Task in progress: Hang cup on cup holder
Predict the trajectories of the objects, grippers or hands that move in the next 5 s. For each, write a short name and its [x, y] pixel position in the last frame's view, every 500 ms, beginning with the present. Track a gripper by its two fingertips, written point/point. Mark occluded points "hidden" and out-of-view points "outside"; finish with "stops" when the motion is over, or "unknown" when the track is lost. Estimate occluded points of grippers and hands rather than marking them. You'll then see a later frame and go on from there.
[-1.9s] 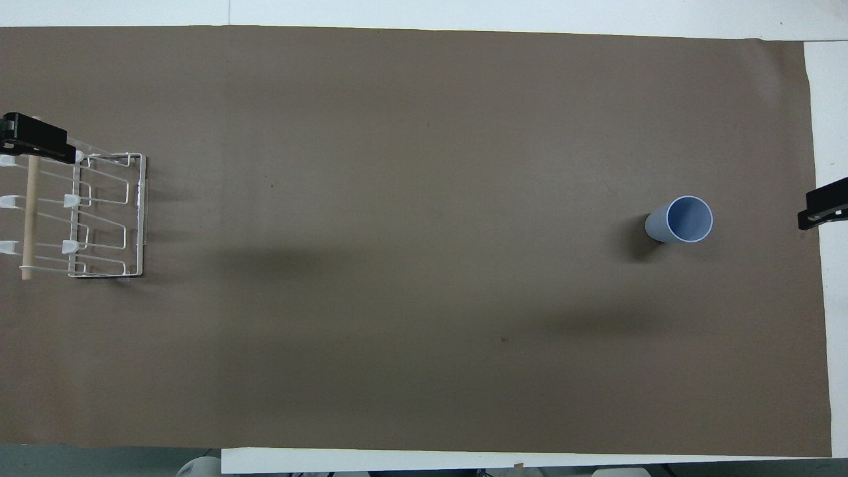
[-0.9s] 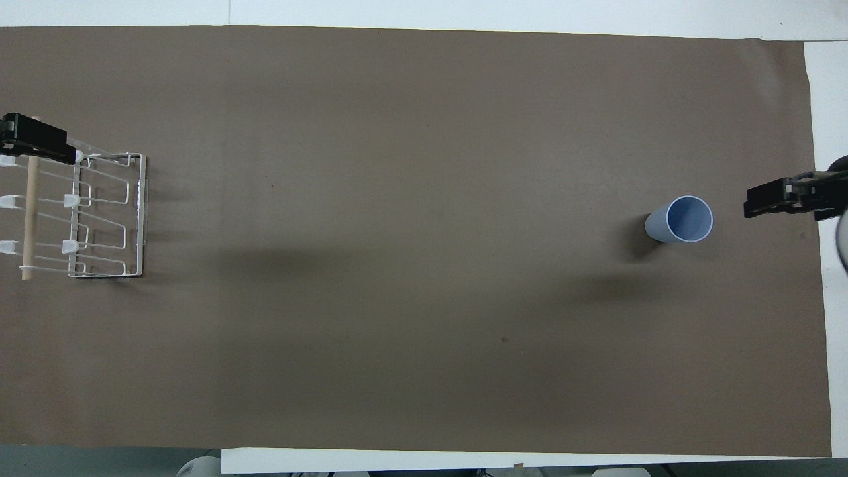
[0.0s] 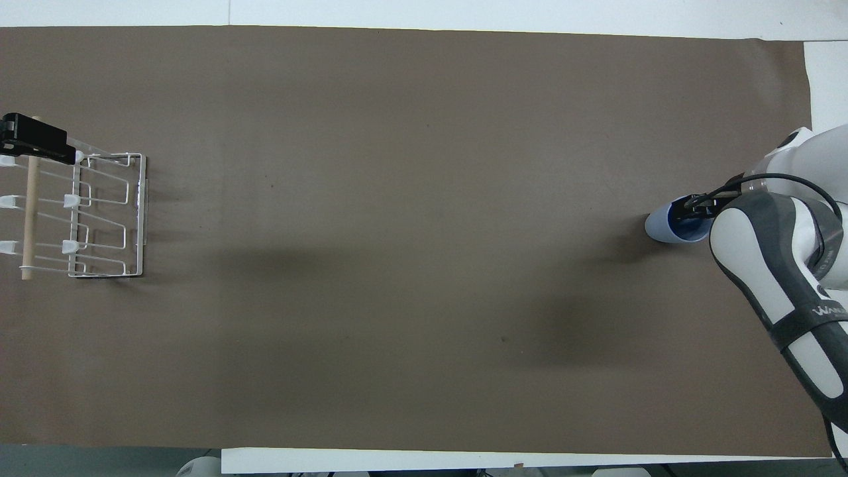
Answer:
light blue cup: [680, 220] [673, 217] [651, 193] [479, 171] [366, 163] [330, 164] stops
robot's left gripper: [57, 155]/outside [57, 155]/outside [57, 155]/outside [57, 155]/outside [59, 156]/outside [101, 150]/[36, 177] [245, 124]/[215, 191] [295, 117]/[283, 187] [323, 135]/[309, 202] [338, 141]/[327, 198] [334, 137]/[324, 192]
robot's right gripper: [715, 213]/[673, 215] [691, 216]/[688, 216] [671, 196]/[668, 196] [517, 174]/[515, 174] [385, 182]/[383, 180] [348, 188]/[347, 186] stops

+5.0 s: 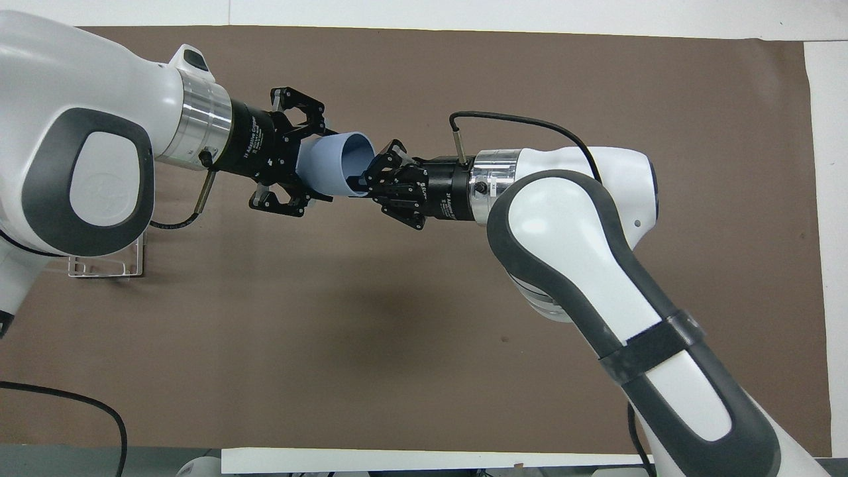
light blue cup: [333, 164] [247, 162] [116, 144] hidden hidden hidden hidden hidden hidden hidden hidden
robot's left gripper: [334, 137]/[324, 192] [267, 134]/[254, 186] [84, 111]/[64, 162] outside outside [4, 103]/outside [30, 121]/[5, 164] [29, 118]/[4, 162] [49, 126]/[25, 167] [50, 124]/[20, 172] [14, 99]/outside
robot's right gripper: [349, 190]/[347, 185] [389, 195]/[361, 160] [540, 161]/[495, 139] [764, 205]/[702, 197] outside/[778, 232] [844, 242]/[773, 234] stops

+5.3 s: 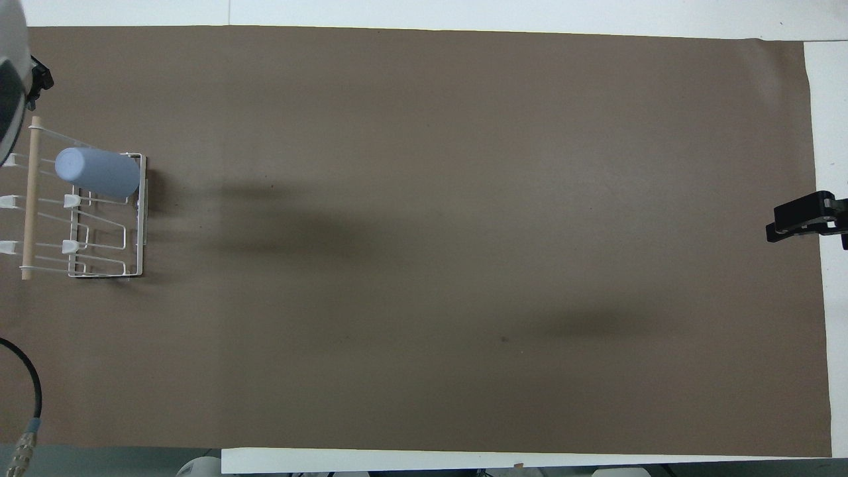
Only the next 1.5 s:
robot's left gripper: [13, 105]/outside [67, 154]/outside [61, 160]/outside [43, 160]/outside

